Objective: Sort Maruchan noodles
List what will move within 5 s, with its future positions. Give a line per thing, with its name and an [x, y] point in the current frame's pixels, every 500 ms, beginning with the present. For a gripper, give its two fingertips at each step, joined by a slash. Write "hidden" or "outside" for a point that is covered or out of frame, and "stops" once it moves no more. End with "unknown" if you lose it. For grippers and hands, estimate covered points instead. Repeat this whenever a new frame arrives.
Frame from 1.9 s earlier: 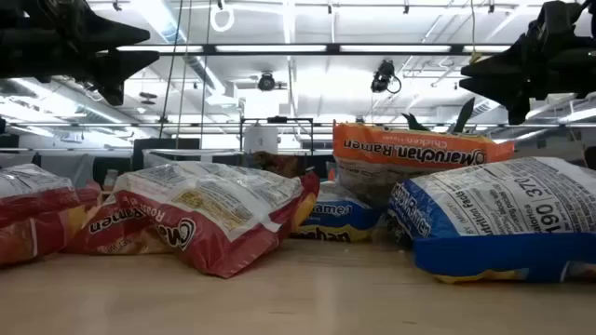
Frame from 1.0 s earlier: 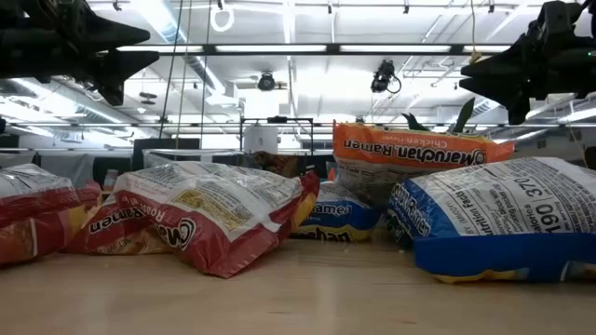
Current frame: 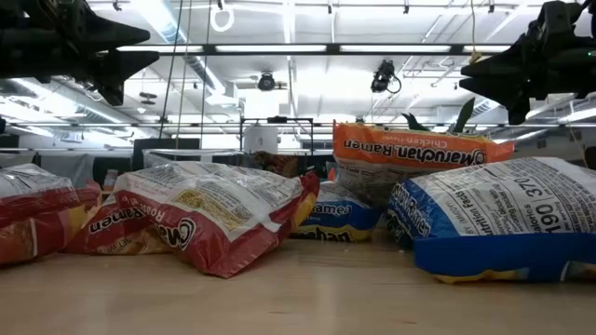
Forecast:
robot's left gripper: [159, 55]/[150, 36] [159, 55]/[149, 36] [158, 41]/[147, 18] [158, 41]/[148, 19] [161, 48]/[152, 27] [179, 52]/[177, 35] [193, 60]/[194, 47] stops
robot's right gripper: [460, 74]/[458, 84] [460, 74]/[458, 84] [460, 72]/[458, 82] [463, 45]/[460, 58] [436, 90]/[435, 98] [418, 122]/[411, 123] [404, 154]/[387, 152] [399, 180]/[393, 176] [393, 117]/[392, 117] [378, 30]/[378, 30] [371, 117]/[370, 116]

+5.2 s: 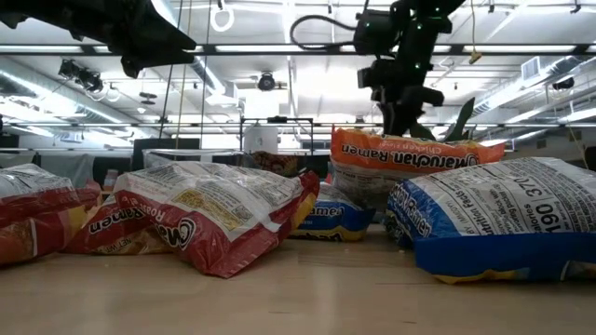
orange chicken ramen packet: [412, 173] [412, 173] [412, 173] [412, 174] [411, 175] [394, 152] [379, 60] [425, 117] hidden hidden hidden
robot's left gripper: [194, 59]/[196, 46] [195, 59]/[196, 43] [194, 60]/[196, 47] [194, 62]/[195, 50] [194, 62]/[195, 51] [194, 63]/[196, 50] [194, 63]/[195, 51] [192, 68]/[194, 56] [192, 68]/[194, 57] [199, 84]/[197, 69] [222, 97]/[218, 82]
robot's right gripper: [391, 145]/[388, 144] [385, 99]/[376, 101] [358, 75]/[339, 80] [349, 138]/[322, 138] [343, 159]/[335, 157] [334, 110]/[334, 110] [358, 17]/[358, 17] [398, 88]/[398, 88] [391, 125]/[390, 123] [412, 78]/[412, 79] [441, 71]/[436, 75]

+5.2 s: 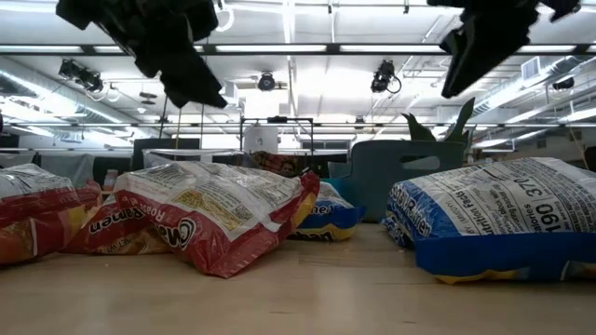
red ramen packet: [35, 201] [35, 202] [34, 203] [34, 205] [48, 196] [120, 136] [192, 103] [192, 148] [189, 170] [190, 183] [190, 195]
robot's left gripper: [224, 107]/[218, 91] [135, 132]/[129, 113] [92, 184]/[96, 179] [78, 210]/[79, 213] [90, 209]/[90, 209] [160, 94]/[160, 94] [225, 55]/[225, 55] [207, 126]/[207, 126] [206, 145]/[206, 145] [206, 143]/[211, 144] [174, 101]/[170, 90]
robot's right gripper: [451, 95]/[445, 98] [402, 75]/[400, 74] [405, 71]/[402, 70] [406, 65]/[403, 65] [406, 66]/[403, 66] [406, 66]/[403, 66] [411, 60]/[407, 62] [410, 57]/[406, 59] stops

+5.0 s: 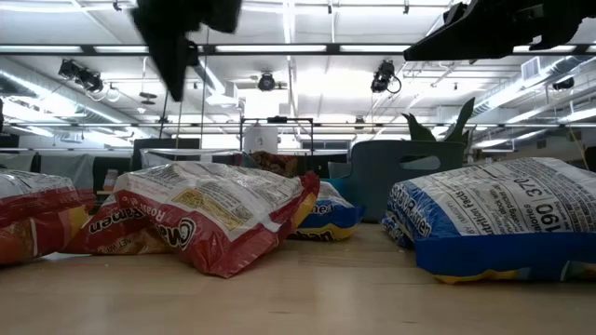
red ramen packet: [13, 218] [13, 218] [14, 218] [16, 213] [20, 203] [76, 154] [197, 69] [218, 127] [222, 158] [217, 166] [212, 174]
robot's left gripper: [174, 101]/[170, 90] [92, 129]/[72, 109] [85, 188]/[63, 177] [61, 188]/[42, 181] [48, 206]/[46, 206] [118, 97]/[117, 96] [218, 34]/[218, 34] [228, 99]/[228, 99] [229, 130]/[229, 130] [231, 140]/[232, 140] [220, 153]/[220, 154]
robot's right gripper: [408, 57]/[404, 58] [387, 53]/[385, 53] [380, 53]/[377, 54] [382, 58]/[379, 60] [383, 59]/[380, 61] [382, 59]/[379, 61] [384, 59]/[381, 61] [383, 72]/[380, 74] stops

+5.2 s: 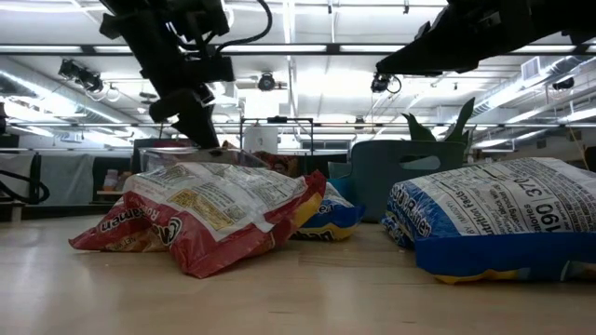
red ramen packet: [204, 216] [204, 216] [204, 216] [204, 216] [198, 218] [194, 218] [194, 218] [197, 217] [190, 197] [201, 173] [231, 154]
robot's left gripper: [220, 155]/[219, 155] [216, 152]/[215, 154] [239, 78]/[232, 70] [185, 148]/[168, 139] [194, 192]/[176, 192] [175, 174]/[174, 174] [153, 166]/[141, 161] [156, 194]/[147, 195] [166, 186]/[166, 186] [223, 74]/[223, 74] [227, 110]/[227, 110]

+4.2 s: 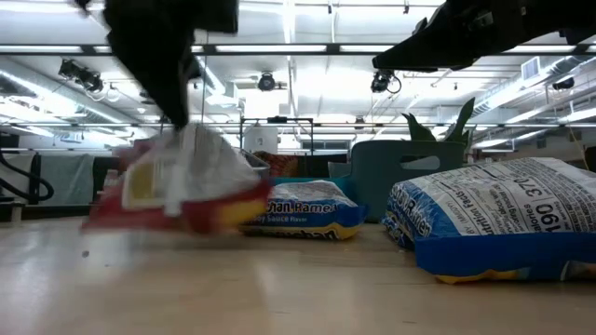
red ramen packet: [183, 184] [213, 165] [237, 152] [235, 163] [233, 173] stops
red ramen packet: hidden hidden hidden hidden hidden hidden hidden hidden hidden [546, 138] [437, 109]
robot's left gripper: [185, 132]/[185, 131] [229, 74]/[229, 74] [221, 138]/[221, 138] [215, 163]/[220, 164] [262, 119]/[262, 116] [262, 137]/[257, 135] [257, 126]/[255, 125] [261, 122]/[258, 122] [261, 121]/[258, 120] [310, 73]/[303, 65] [304, 98]/[298, 90]
robot's right gripper: [377, 62]/[374, 64] [376, 62]/[374, 64] [378, 63]/[375, 65] [381, 72]/[378, 73] [426, 115]/[423, 117] [566, 149]/[538, 152] outside outside outside [508, 84]/[508, 84] [433, 58]/[433, 58]

